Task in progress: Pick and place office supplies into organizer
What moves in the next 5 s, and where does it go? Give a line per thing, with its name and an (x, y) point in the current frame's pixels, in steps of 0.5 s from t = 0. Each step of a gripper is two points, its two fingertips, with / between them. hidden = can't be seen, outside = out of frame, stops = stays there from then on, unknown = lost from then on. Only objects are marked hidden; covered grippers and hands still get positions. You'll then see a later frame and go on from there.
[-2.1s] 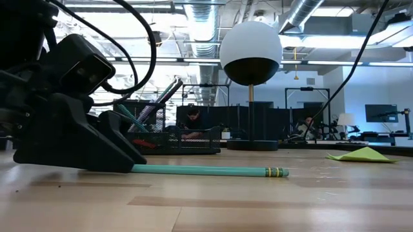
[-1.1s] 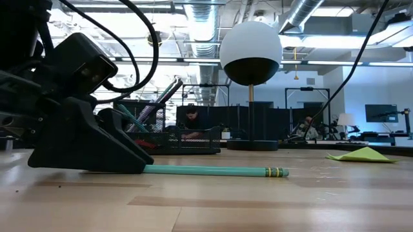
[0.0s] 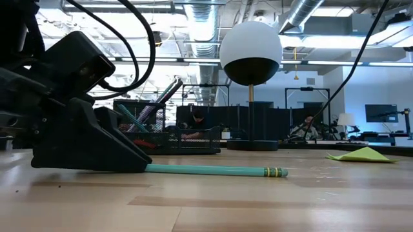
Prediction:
teal pencil: (185, 169) (183, 168) (182, 166) (166, 134) (146, 95) (127, 56) (103, 62) (110, 85) (113, 88) stops
black mesh desk organizer: (162, 131) (162, 131) (162, 131) (162, 131) (162, 131) (162, 131) (162, 131) (162, 131) (168, 132) (173, 132) (173, 132)
robot's left gripper: (143, 194)/(137, 201) (142, 193)/(137, 200) (141, 194)/(141, 194) (155, 163)/(155, 163) (148, 95)/(147, 95) (110, 50)/(109, 49) (80, 43)/(80, 42) (95, 67)/(95, 67) (113, 83)/(110, 83) (129, 70)/(129, 70) (123, 8)/(123, 8)

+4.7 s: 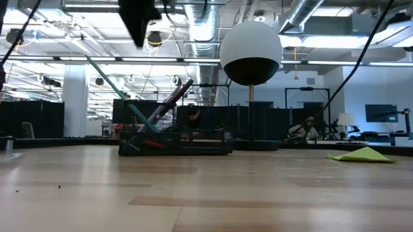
teal pencil: (113, 88) (113, 88) (113, 88) (118, 90) (127, 102) (130, 108) stops
robot's left gripper: (138, 51)/(138, 51) (92, 7)/(92, 7) (76, 76)/(76, 76) (108, 59)/(108, 59) (126, 62)/(126, 62) outside (103, 12)/(103, 12) (100, 18)/(100, 18) (95, 27)/(95, 27) (94, 28)/(94, 28) (91, 32)/(91, 32)
robot's right gripper: outside outside outside outside outside outside outside (317, 73)/(320, 76) (341, 135)/(344, 135) (361, 162)/(362, 156) (343, 161)/(346, 152)

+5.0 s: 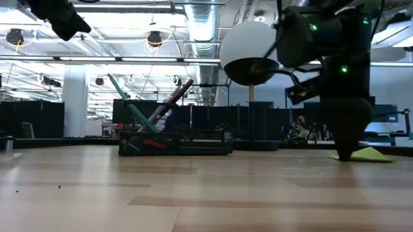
yellow sticky note: (363, 155) (364, 155) (363, 152) (265, 107) (236, 115) (206, 123) (206, 141) (206, 145) stops
robot's right gripper: (343, 161)/(346, 152) (344, 164)/(346, 158) (337, 160)/(337, 160) (254, 93)/(254, 93) (202, 97)/(202, 97) (199, 105)/(199, 105) (197, 108)/(204, 106) (199, 78)/(208, 77) outside (272, 19)/(275, 27) (307, 27)/(306, 40)

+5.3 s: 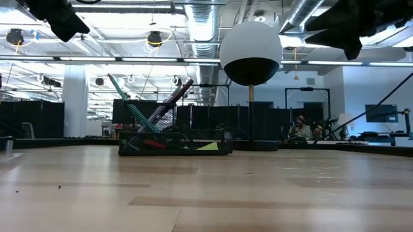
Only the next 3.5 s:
robot's right gripper: (305, 28)/(305, 40) (325, 41)/(322, 52) (339, 57)/(333, 65) (335, 57)/(331, 69) stops

